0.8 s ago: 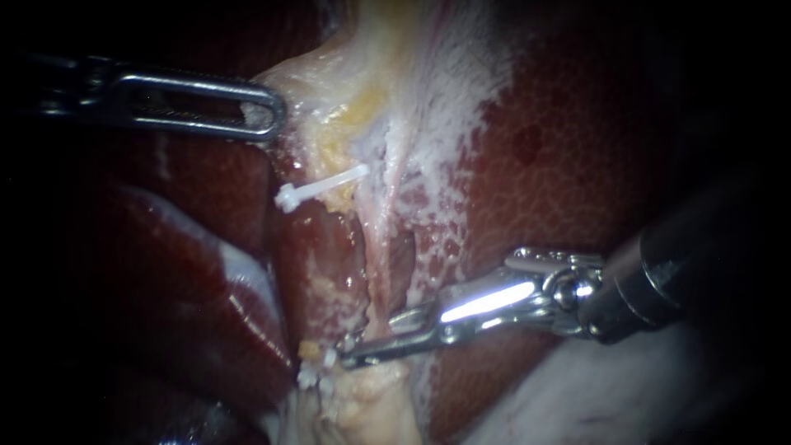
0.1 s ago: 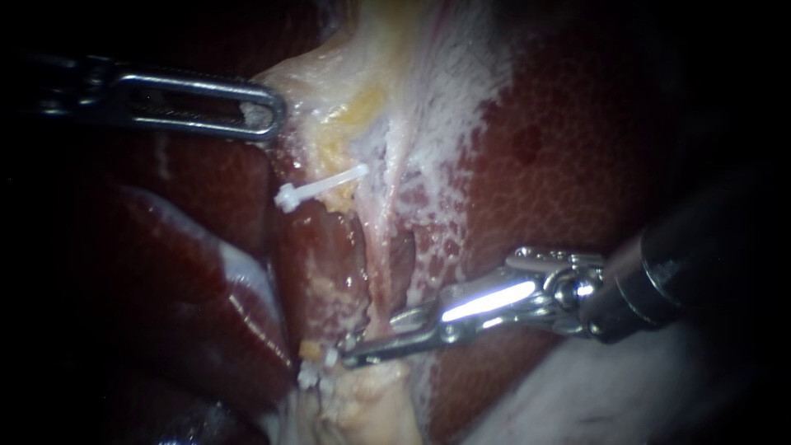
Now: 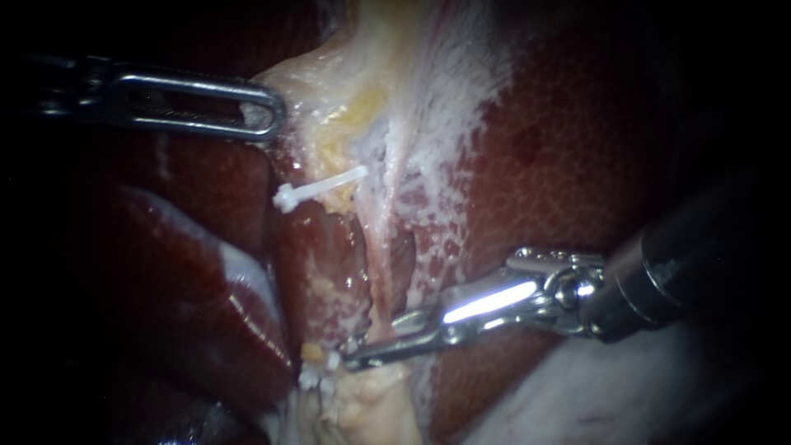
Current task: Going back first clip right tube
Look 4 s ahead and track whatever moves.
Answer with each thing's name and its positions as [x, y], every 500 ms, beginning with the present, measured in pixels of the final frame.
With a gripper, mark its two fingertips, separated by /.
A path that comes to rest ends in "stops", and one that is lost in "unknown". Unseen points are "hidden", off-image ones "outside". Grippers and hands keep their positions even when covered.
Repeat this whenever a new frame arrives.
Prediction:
white surgical clip: [320, 187] [319, 187] [321, 185] [321, 185] [321, 186] [321, 187] [323, 189] [338, 201] [371, 220]
pale gallbladder tissue: [357, 95] [357, 95] [357, 94] [357, 94] [357, 94] [357, 96] [358, 97] [366, 103] [381, 112]
left gripper: [284, 115]/[278, 109] [282, 116]/[276, 110] [282, 116]/[276, 110] [282, 117]/[276, 111] [282, 118]/[276, 112] [282, 120]/[276, 113] [284, 123]/[278, 116] [303, 135]/[297, 128] [338, 164]/[332, 157]
right gripper: [346, 365]/[349, 347] [365, 387]/[362, 331] [363, 384]/[357, 318] [373, 374]/[359, 303] [399, 353]/[381, 276] [449, 315]/[432, 232] [484, 290]/[470, 203] [496, 291]/[482, 203] [499, 296]/[485, 207]

